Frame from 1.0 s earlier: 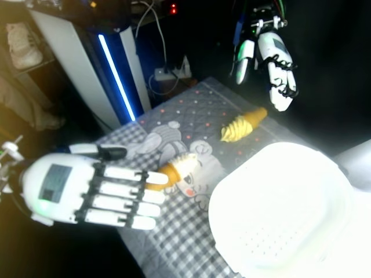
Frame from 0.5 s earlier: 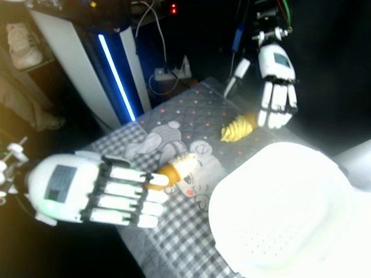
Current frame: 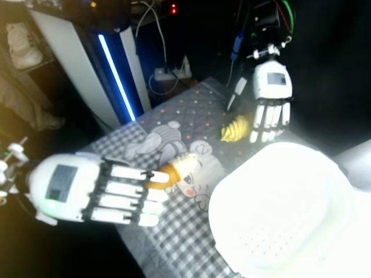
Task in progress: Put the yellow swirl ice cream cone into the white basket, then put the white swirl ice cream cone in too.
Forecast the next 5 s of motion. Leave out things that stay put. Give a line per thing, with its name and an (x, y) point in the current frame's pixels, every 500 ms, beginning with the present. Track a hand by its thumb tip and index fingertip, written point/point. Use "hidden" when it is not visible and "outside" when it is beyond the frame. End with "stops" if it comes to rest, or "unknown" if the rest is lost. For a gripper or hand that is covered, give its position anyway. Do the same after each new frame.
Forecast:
yellow swirl ice cream cone: (243, 126) (243, 125) (268, 115) (293, 153) (279, 175) stops
white swirl ice cream cone: (172, 173) (172, 173) (172, 173) (172, 173) (172, 173) (172, 173) hidden (173, 173) (175, 171) (184, 172) (225, 184)
left robot hand: (128, 164)/(168, 178) (128, 164)/(167, 181) (131, 164)/(169, 182) (138, 161)/(176, 176) (143, 148)/(184, 158) (165, 125)/(208, 122) (171, 145)/(210, 145) (167, 160)/(203, 170) (169, 161)/(198, 172) (177, 162)/(208, 174) (211, 177)/(258, 191)
right robot hand: (228, 110)/(252, 141) (233, 117)/(249, 142) (253, 106)/(282, 137) (275, 146)/(305, 174) (257, 153)/(307, 192) (247, 98)/(295, 116) (238, 80)/(282, 90) (232, 80)/(278, 89) (230, 78)/(277, 89) (230, 80)/(274, 93) (228, 86)/(269, 101)

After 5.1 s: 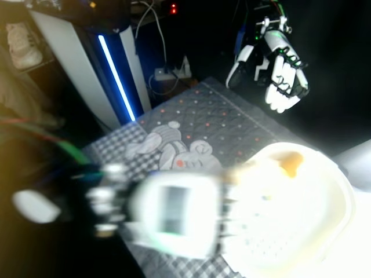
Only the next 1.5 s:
white swirl ice cream cone: (233, 186) hidden (268, 241) (268, 231)
left robot hand: (217, 180)/(268, 194) (246, 158)/(310, 166) (216, 56)/(250, 28) (104, 71)/(55, 26)
right robot hand: (227, 87)/(268, 103) (228, 83)/(271, 97) (224, 61)/(281, 68) (217, 27)/(303, 39)

